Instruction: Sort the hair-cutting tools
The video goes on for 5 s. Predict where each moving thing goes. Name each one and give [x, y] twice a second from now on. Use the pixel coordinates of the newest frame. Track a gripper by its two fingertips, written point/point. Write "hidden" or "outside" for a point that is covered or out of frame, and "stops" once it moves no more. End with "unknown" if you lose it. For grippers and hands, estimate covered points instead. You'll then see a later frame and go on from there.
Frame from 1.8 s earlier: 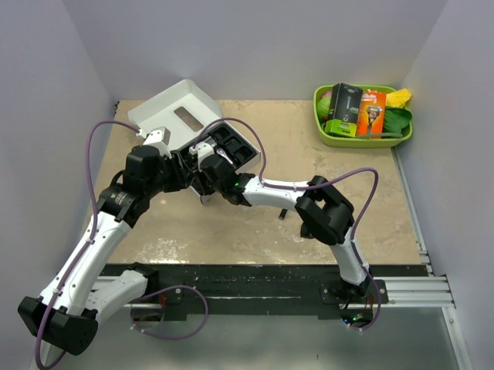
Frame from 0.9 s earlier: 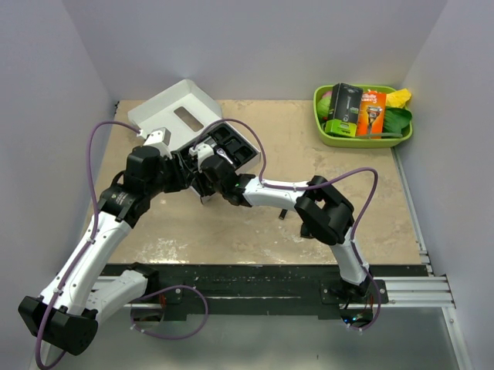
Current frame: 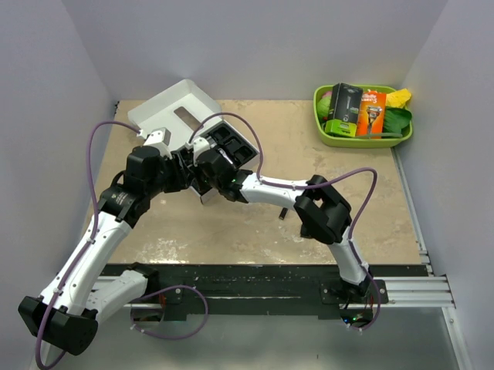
robot's left gripper: [184, 176]/[194, 175] [184, 176]/[194, 175] [183, 175]/[192, 174] [183, 181]/[196, 181] [182, 182]/[198, 184] [185, 184]/[200, 185] [185, 183]/[201, 184] [192, 177]/[207, 176] [192, 142]/[202, 140] [198, 143]/[202, 142] [198, 149]/[202, 147]
robot's right gripper: [195, 176]/[195, 176] [195, 180]/[195, 180] [206, 173]/[207, 172] [251, 171]/[265, 168] [274, 189]/[289, 188] [281, 206]/[296, 206] [285, 209]/[286, 209] [285, 203]/[286, 203] [279, 194]/[281, 194] [273, 191]/[275, 190] [270, 189]/[272, 189]

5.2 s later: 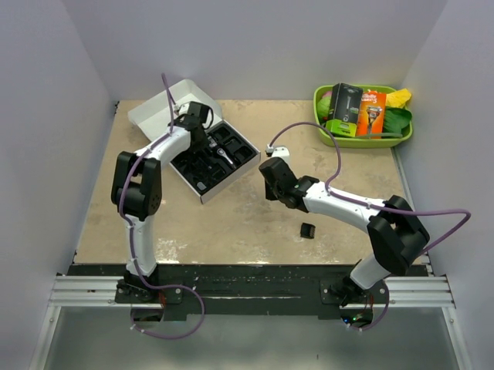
white hair clipper kit box with hinged lid and black tray: [195, 142] [195, 142] [209, 150] [222, 159] [230, 166] [236, 167] stops
robot's left gripper: [198, 149]/[202, 147] [198, 150]/[202, 148] [201, 152]/[201, 152] [211, 162]/[211, 162] [223, 181]/[223, 181] [232, 180]/[232, 180] [233, 175]/[239, 174] [195, 152]/[204, 150] [181, 174]/[192, 173] [182, 178]/[192, 177] [182, 179]/[193, 177]
robot's right gripper: [270, 189]/[272, 189] [270, 191]/[272, 191] [270, 192]/[271, 192] [271, 191]/[273, 191] [277, 186]/[279, 186] [280, 188]/[282, 188] [275, 187]/[277, 187] [249, 181]/[251, 181] [238, 178]/[240, 178] stops

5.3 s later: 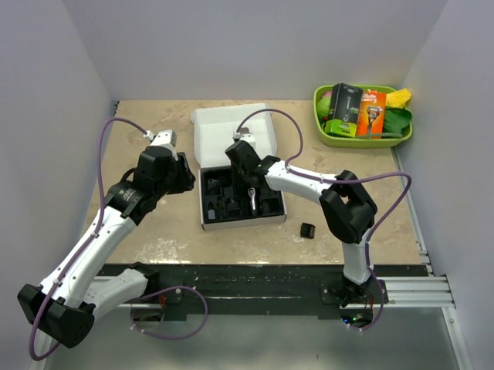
robot's left gripper: [182, 179]/[193, 178] [183, 179]/[194, 178] [183, 181]/[195, 180] [184, 183]/[195, 182] [183, 183]/[195, 182] [187, 180]/[199, 180] [193, 183]/[204, 184] [195, 188]/[206, 190] [199, 193]/[210, 196] [204, 193]/[214, 196] [205, 193]/[215, 196]
robot's right gripper: [237, 178]/[243, 177] [236, 170]/[236, 170] [236, 176]/[236, 176] [237, 184]/[237, 184] [241, 174]/[244, 173] [279, 194]/[296, 193] [290, 211]/[313, 207] [291, 198]/[311, 180] [304, 231]/[312, 209] [307, 238]/[311, 214] [305, 237]/[308, 213]

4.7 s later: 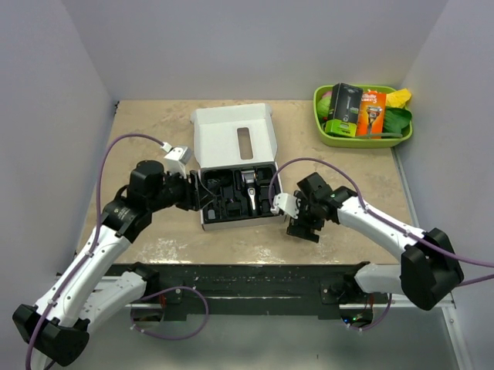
robot's right gripper: [305, 236]/[309, 212] [307, 242]/[310, 218] [306, 241]/[309, 218] [306, 242]/[309, 221] [306, 236]/[307, 224] [302, 217]/[304, 205] [286, 184]/[287, 172] [272, 184]/[271, 172] [265, 193]/[263, 181] stops

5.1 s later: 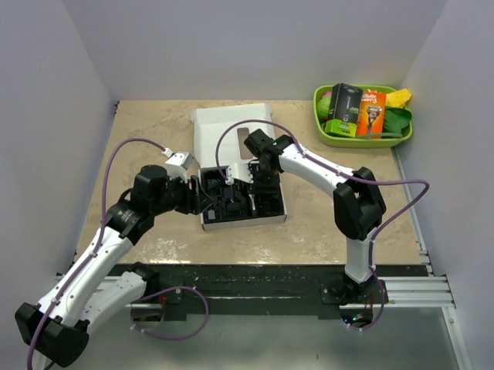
robot's left gripper: [201, 197]/[212, 200] [200, 197]/[212, 200] [200, 197]/[212, 200] [200, 197]/[212, 200] [198, 196]/[210, 199] [195, 190]/[208, 192] [192, 186]/[206, 188] [193, 186]/[206, 188] [195, 188]/[208, 190] [195, 189]/[209, 191] [196, 185]/[209, 187]
robot's right gripper: [269, 193]/[267, 182] [269, 194]/[267, 182] [268, 199]/[264, 176] [268, 197]/[265, 174] [265, 171]/[268, 156] [264, 176]/[286, 159] [267, 175]/[268, 175] [263, 179]/[263, 179] [267, 179]/[267, 179] [267, 186]/[267, 186] [268, 183]/[270, 182]

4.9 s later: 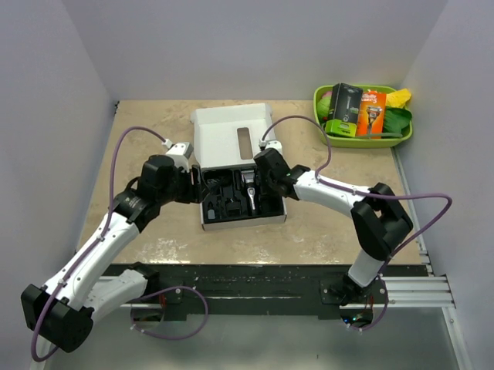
white hair clipper kit box with hinged lid and black tray: [239, 166] [239, 166] [239, 166] [239, 166] [239, 166] [239, 166] [239, 166] [239, 172] [239, 179] stops
robot's left gripper: [196, 188]/[209, 190] [184, 150]/[200, 150] [158, 145]/[170, 138] [178, 163]/[186, 157] [191, 154]/[191, 154] [206, 149]/[206, 149] [211, 136]/[211, 136] [211, 141]/[211, 141] [205, 152]/[205, 152] [194, 160]/[194, 160] [197, 172]/[197, 172]
robot's right gripper: [268, 184]/[268, 184] [279, 138]/[300, 137] [301, 136]/[321, 138] [283, 148]/[297, 149] [280, 148]/[280, 148] [267, 147]/[267, 147] [264, 135]/[264, 135] [265, 136]/[265, 136] [269, 145]/[269, 145] [284, 147]/[284, 147] [280, 157]/[280, 157]

